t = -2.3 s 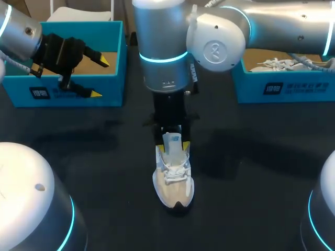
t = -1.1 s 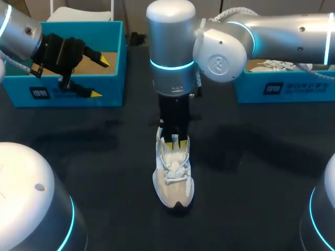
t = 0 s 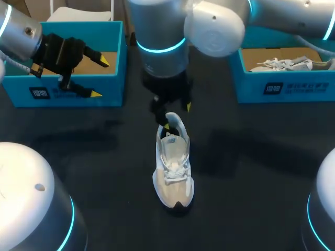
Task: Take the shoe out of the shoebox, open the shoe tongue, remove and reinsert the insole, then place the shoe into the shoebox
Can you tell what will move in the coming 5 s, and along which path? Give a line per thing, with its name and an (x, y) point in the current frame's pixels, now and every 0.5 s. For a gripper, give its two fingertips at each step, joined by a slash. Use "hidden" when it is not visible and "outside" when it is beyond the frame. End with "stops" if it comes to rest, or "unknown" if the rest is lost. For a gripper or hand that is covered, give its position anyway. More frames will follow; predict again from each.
white and beige sneaker: (173, 161) (173, 161) (173, 161) (173, 161) (173, 161) (173, 161) (173, 158) (172, 142) (174, 119) (183, 96) (195, 87)
robot's right gripper: (168, 127)/(184, 111) (162, 123)/(171, 98) (166, 128)/(173, 104) (169, 128)/(173, 105) (173, 128)/(175, 106) (173, 128)/(175, 112) (174, 124)/(175, 121) (172, 117)/(173, 114) (178, 85)/(178, 82) (189, 55)/(189, 53) (195, 44)/(195, 40)

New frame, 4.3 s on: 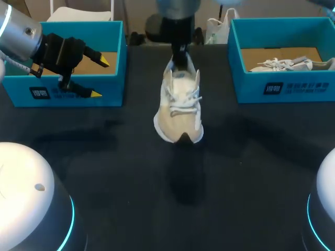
white and beige sneaker: (179, 100) (190, 91) (199, 82) (207, 75) (246, 57) (279, 41) (312, 26) (315, 26) (318, 25) (323, 26) (318, 25)
robot's right gripper: (184, 66)/(185, 63) (196, 42)/(196, 39) (195, 44)/(196, 40) (206, 35)/(206, 32) (241, 20)/(240, 17) (276, 9)/(276, 6) outside outside outside outside outside

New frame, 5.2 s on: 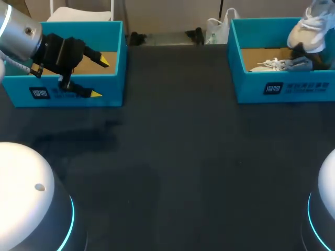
white and beige sneaker: (315, 24) (305, 19) (299, 15) (292, 12) (289, 21) (287, 30) (285, 38) (283, 45) stops
robot's right gripper: outside outside outside outside (331, 16)/(334, 16) (327, 29)/(330, 28) (322, 37)/(325, 36) (320, 45)/(322, 44) (318, 48)/(326, 47) (315, 42)/(326, 40) (314, 33)/(326, 32)

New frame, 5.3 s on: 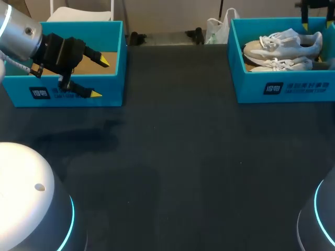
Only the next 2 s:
robot's left gripper: (107, 68)/(100, 95) (103, 52)/(106, 76) (93, 45)/(106, 63) (80, 45)/(103, 53) (73, 52)/(99, 53)
robot's right gripper: (308, 29)/(326, 28) (305, 26)/(332, 23) (305, 27)/(333, 25) (305, 31)/(332, 31) (300, 39)/(328, 40)

